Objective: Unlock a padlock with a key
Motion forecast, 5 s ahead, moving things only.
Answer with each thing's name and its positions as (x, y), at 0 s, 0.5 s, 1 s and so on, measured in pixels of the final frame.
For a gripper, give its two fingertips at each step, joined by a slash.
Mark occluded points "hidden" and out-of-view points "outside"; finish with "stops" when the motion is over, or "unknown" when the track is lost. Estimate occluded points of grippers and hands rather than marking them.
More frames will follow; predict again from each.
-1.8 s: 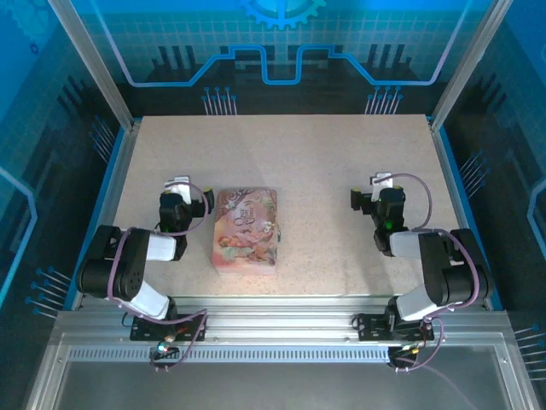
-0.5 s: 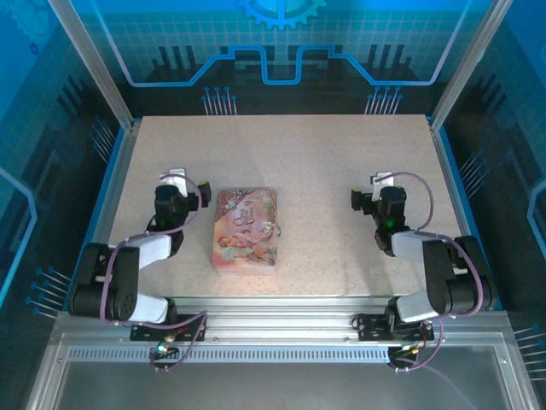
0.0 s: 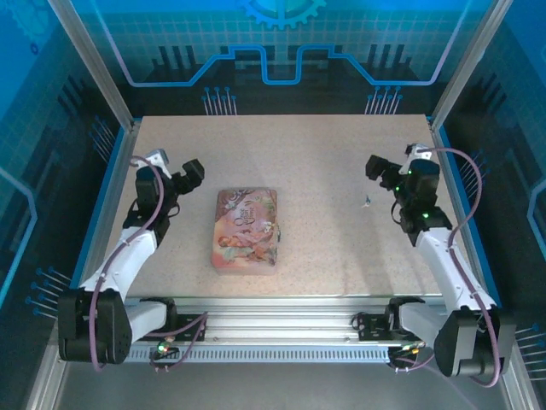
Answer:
pink illustrated tin box: (246, 231) (246, 231) (254, 228) (262, 225) (264, 225) (267, 223) (279, 218) (289, 207) (290, 199) stops
small blue padlock: (279, 236) (279, 236) (286, 238) (293, 240) (293, 240) (294, 239) (296, 240) (294, 235) (290, 226) stops
robot's left gripper: (167, 172)/(193, 160) (209, 201)/(226, 191) (248, 183)/(263, 176) (241, 187)/(260, 178) (226, 240)/(247, 229) (233, 247)/(253, 235) (238, 228)/(258, 217) (250, 201)/(270, 192) (249, 186)/(270, 179) (242, 179)/(264, 170) (265, 197)/(287, 195)
robot's right gripper: (378, 155)/(405, 167) (339, 190)/(364, 200) (327, 208)/(351, 216) (318, 201)/(342, 207) (302, 180)/(324, 185) (287, 185)/(305, 188) (298, 200)/(315, 201) (312, 206)/(330, 208) (310, 198)/(328, 203) (315, 193)/(336, 197) (362, 189)/(378, 196)

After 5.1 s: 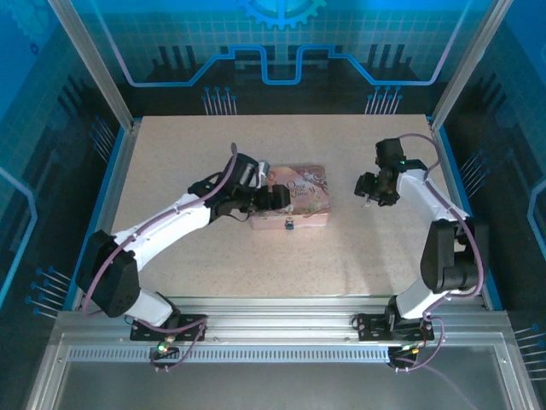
small silver key: (367, 202) (367, 202) (367, 202) (366, 202) (349, 180) (326, 176) (311, 182) (307, 182) (304, 182) stops
robot's left gripper: (266, 197)/(288, 195) (288, 206)/(312, 209) (286, 210)/(309, 213) (283, 214)/(306, 216) (266, 195)/(289, 193) (267, 174)/(284, 170) (286, 169)/(297, 165) (297, 173)/(304, 171) (299, 171)/(302, 170) (299, 172)/(299, 172) (298, 174)/(298, 174)
robot's right gripper: (362, 189)/(378, 196) (368, 194)/(378, 199) (367, 199)/(373, 202) (368, 198)/(369, 198) (365, 171)/(365, 171) (334, 162)/(334, 162) (312, 177)/(313, 177) (309, 177)/(309, 177) (308, 180)/(308, 179) (305, 185)/(316, 181) (308, 181)/(315, 179)

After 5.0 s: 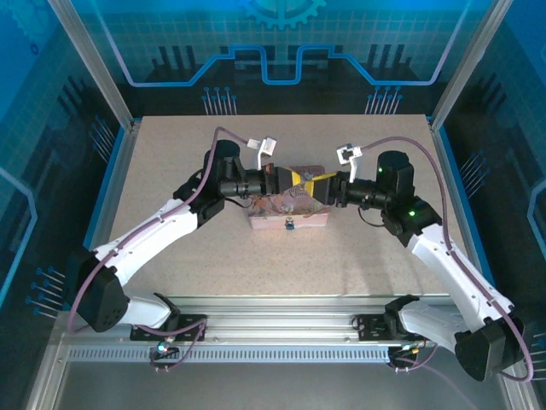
small silver key: (303, 182) (304, 181) (304, 181) (306, 181) (307, 170) (303, 152) (294, 157) (291, 159) (290, 160) (288, 165) (280, 172)
robot's left gripper: (299, 174)/(300, 174) (302, 171)/(302, 171) (303, 170)/(303, 170) (288, 165)/(296, 163) (269, 168)/(279, 161) (268, 160)/(277, 150) (278, 149)/(283, 139) (287, 150)/(290, 145) (291, 150)/(291, 149) (282, 154)/(283, 153) (274, 160)/(274, 160)
robot's right gripper: (307, 181)/(313, 179) (305, 181)/(308, 180) (307, 181)/(307, 181) (311, 184)/(311, 183) (314, 162)/(314, 161) (306, 153)/(306, 153) (300, 157)/(300, 156) (298, 157)/(298, 157) (298, 157)/(298, 157) (304, 165)/(316, 154) (324, 169)/(342, 162)

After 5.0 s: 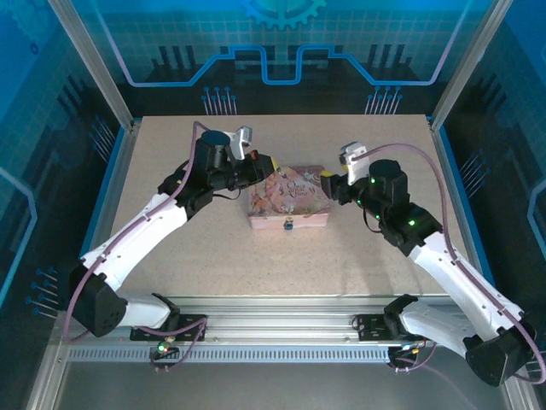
small silver key: (280, 172) (289, 171) (298, 170) (302, 169) (303, 169) (302, 169) (301, 169) (300, 169) (299, 169) (305, 170) (327, 177)
robot's left gripper: (274, 160)/(274, 160) (285, 164)/(286, 164) (295, 161)/(295, 161) (298, 158)/(298, 158) (299, 159)/(299, 159) (299, 158)/(299, 158) (298, 158)/(299, 158) (298, 158)/(298, 158) (298, 158)/(298, 158) (281, 166)/(289, 164) (256, 201)/(270, 197)
robot's right gripper: (324, 169)/(342, 162) (319, 174)/(329, 176) (318, 165)/(318, 172) (309, 163)/(307, 168) (308, 162)/(306, 165) (306, 162)/(305, 164) (304, 165)/(303, 166) (304, 166)/(303, 168) (304, 168)/(304, 168) (314, 170)/(314, 171) (337, 178)/(337, 178)

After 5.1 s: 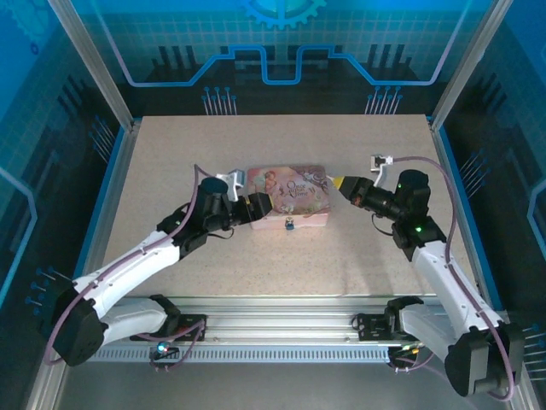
pink illustrated tin box: (289, 197) (292, 196) (294, 196) (296, 195) stops
small blue padlock: (289, 225) (291, 224) (293, 223) (295, 223) (295, 223) (295, 223) (295, 223) (297, 220) (302, 220) (304, 220) (298, 220)
small silver key: (330, 179) (334, 173) (337, 168) (339, 162) (326, 149) (323, 146) (323, 152) (321, 155) (317, 157) stops
robot's left gripper: (256, 200)/(271, 197) (238, 198)/(256, 191) (252, 182)/(269, 176) (247, 183)/(270, 177) (259, 215)/(282, 216) (275, 220)/(297, 226) (282, 220)/(306, 228) (290, 219)/(314, 228) (297, 219)/(318, 228) (298, 218)/(316, 224) (294, 216)/(315, 222)
robot's right gripper: (337, 178)/(337, 178) (346, 191)/(346, 191) (348, 193)/(348, 193) (343, 161)/(343, 161) (330, 148)/(331, 148) (328, 145)/(328, 145) (327, 150)/(327, 150) (324, 153)/(324, 153) (320, 156)/(320, 156) stops

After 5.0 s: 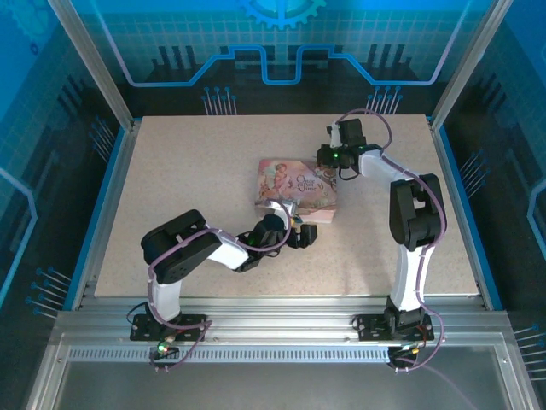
pink illustrated tin box: (296, 190) (301, 190) (305, 189) stops
small blue padlock: (298, 220) (301, 218) (305, 215) stops
robot's left gripper: (293, 216)/(315, 222) (300, 215)/(313, 220) (306, 214)/(319, 219) (308, 215)/(322, 218) (309, 217)/(321, 219) (308, 215)/(313, 216) (307, 215)/(319, 217) (311, 213)/(324, 216) (313, 212)/(321, 214) (311, 212)/(314, 212) (308, 213)/(309, 214)

